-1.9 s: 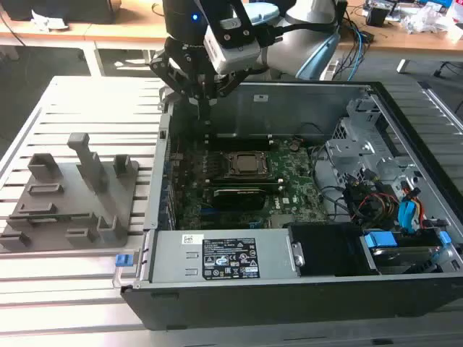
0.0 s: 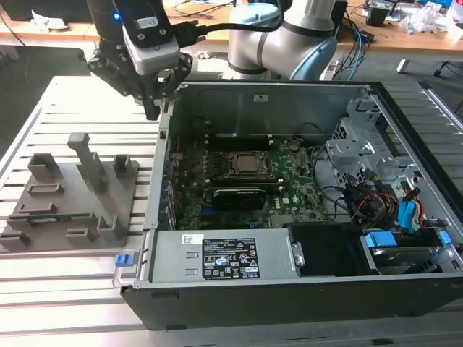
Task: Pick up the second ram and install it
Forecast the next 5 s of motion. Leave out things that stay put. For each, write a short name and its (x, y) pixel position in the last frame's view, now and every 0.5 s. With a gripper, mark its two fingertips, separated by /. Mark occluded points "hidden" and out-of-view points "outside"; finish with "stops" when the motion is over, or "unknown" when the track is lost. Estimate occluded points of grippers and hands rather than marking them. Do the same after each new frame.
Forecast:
gripper: (142, 124)/(142, 124) (124, 124)/(123, 124) (111, 124)/(110, 124) (99, 125)/(98, 125) (84, 125)/(83, 125) (63, 125)/(63, 125) (40, 126)/(40, 126) (25, 132)/(24, 132) (11, 134)/(10, 134) (10, 134)/(10, 134) (4, 134)/(4, 134)

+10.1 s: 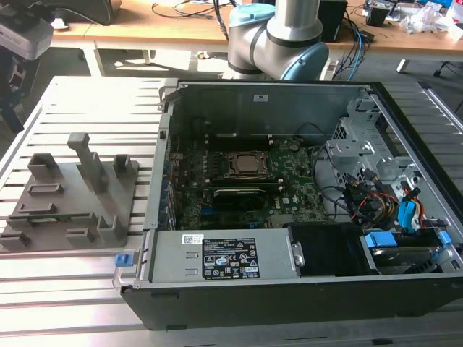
gripper: outside outside outside outside outside outside (2, 134)/outside (5, 129)/outside (7, 133)/outside (10, 137)/(1, 150) (12, 140)/(4, 154)

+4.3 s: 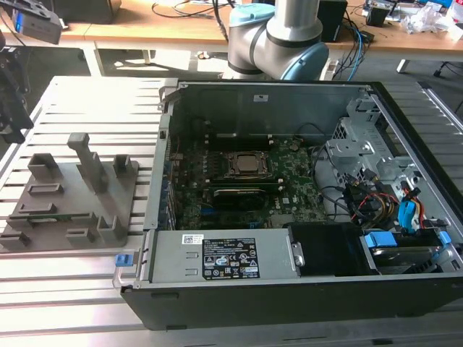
gripper: (8, 135)/outside (11, 139)/(3, 153) (15, 143)/(6, 157) (16, 146)/(8, 159) (20, 151)/(12, 164) (23, 155)/(15, 168) (26, 160)/(19, 173) (31, 166)/(24, 179) (34, 171)/(27, 184) (37, 175)/(30, 188) (39, 178)/(33, 191)

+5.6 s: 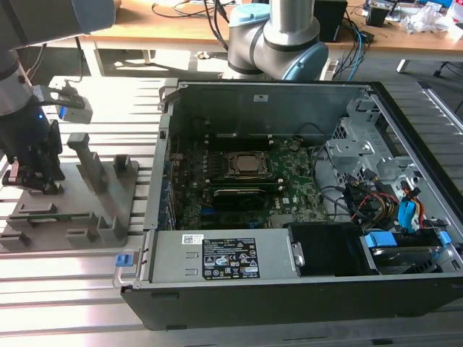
gripper: (44, 185)/(38, 198) (44, 196)/(38, 209) (41, 203)/(35, 216) (36, 212)/(30, 225) (38, 217)/(33, 230) (44, 221)/(39, 234) (47, 221)/(41, 234) (45, 225)/(43, 230) stops

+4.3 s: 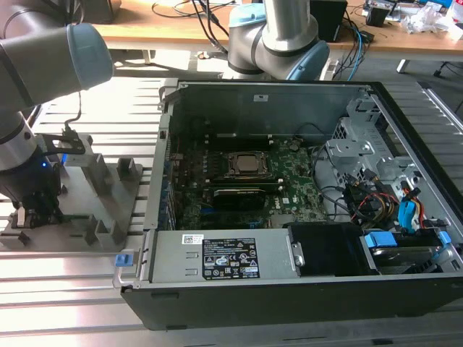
green RAM stick: (51, 219) (50, 217) (48, 215) (46, 213) (44, 210) (41, 206) (38, 202) (33, 194) (31, 191) (29, 187) (26, 184)
gripper: (45, 227)/(44, 229) (45, 227)/(44, 229) (45, 226)/(44, 228) (43, 224)/(42, 226) (38, 218)/(37, 220) (34, 214)/(33, 216) (32, 211)/(31, 213) (25, 203)/(24, 205) (22, 199)/(21, 201) (19, 196)/(18, 198) (15, 192)/(14, 194)

